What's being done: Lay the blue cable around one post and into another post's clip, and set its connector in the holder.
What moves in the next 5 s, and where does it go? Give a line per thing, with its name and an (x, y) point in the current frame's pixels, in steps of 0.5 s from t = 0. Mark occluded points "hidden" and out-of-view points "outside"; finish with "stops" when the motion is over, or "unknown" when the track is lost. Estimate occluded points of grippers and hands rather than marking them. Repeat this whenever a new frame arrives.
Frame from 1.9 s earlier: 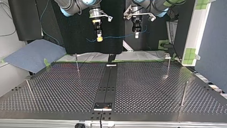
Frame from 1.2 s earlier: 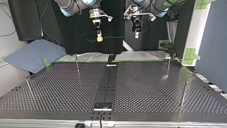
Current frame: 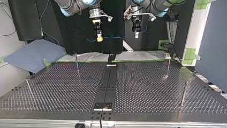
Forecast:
blue cable: (128, 35) (128, 35) (128, 32) (128, 31) (127, 35) (130, 39) (133, 43) (136, 48) (140, 52) (147, 57) (154, 64)
robot's left gripper: (137, 37) (136, 37) (135, 35) (135, 34) (132, 39) (136, 43) (145, 48) (155, 52) (164, 57) (175, 63) (189, 74)
robot's right gripper: (100, 39) (100, 39) (101, 35) (101, 30) (102, 31) (102, 35) (100, 45) (100, 51) (107, 55) (115, 60) (123, 65)

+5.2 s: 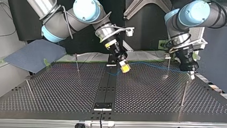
blue cable: (156, 67) (166, 75) (173, 82) (174, 89) (171, 88) (166, 86) (162, 84) (158, 82) (155, 81) (151, 81) (147, 83)
robot's left gripper: (193, 78) (216, 91) outside (223, 111) (218, 108) (207, 101) (200, 94) (196, 93) (193, 92) (190, 91) (189, 92)
robot's right gripper: (125, 67) (129, 74) (132, 81) (135, 86) (133, 86) (131, 84) (127, 81) (121, 76) (115, 72) (106, 68) (94, 66)

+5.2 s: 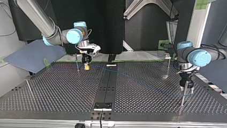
blue cable: (145, 84) (139, 83) (136, 80) (136, 76) (136, 71) (135, 72) stops
robot's right gripper: (88, 66) (74, 62) (66, 55) (69, 47) (68, 37) (65, 38) (61, 39) (58, 35) (61, 34) (59, 39) (56, 43)

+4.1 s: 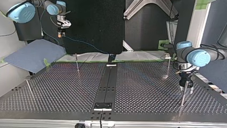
robot's left gripper: (187, 91) (187, 91) (187, 91) (187, 91) (188, 91) (187, 88) (183, 86) (181, 83) (185, 83) (187, 78) (204, 79)
robot's right gripper: (61, 35) (58, 39) (57, 45) (56, 49) (51, 52) (53, 51) (56, 50) stops

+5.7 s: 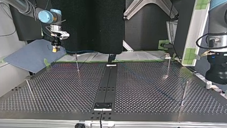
robot's left gripper: (218, 90) (199, 80) (189, 72) (188, 65) (193, 63) (194, 63) (187, 65) (164, 61) (152, 54) (137, 45) (126, 41)

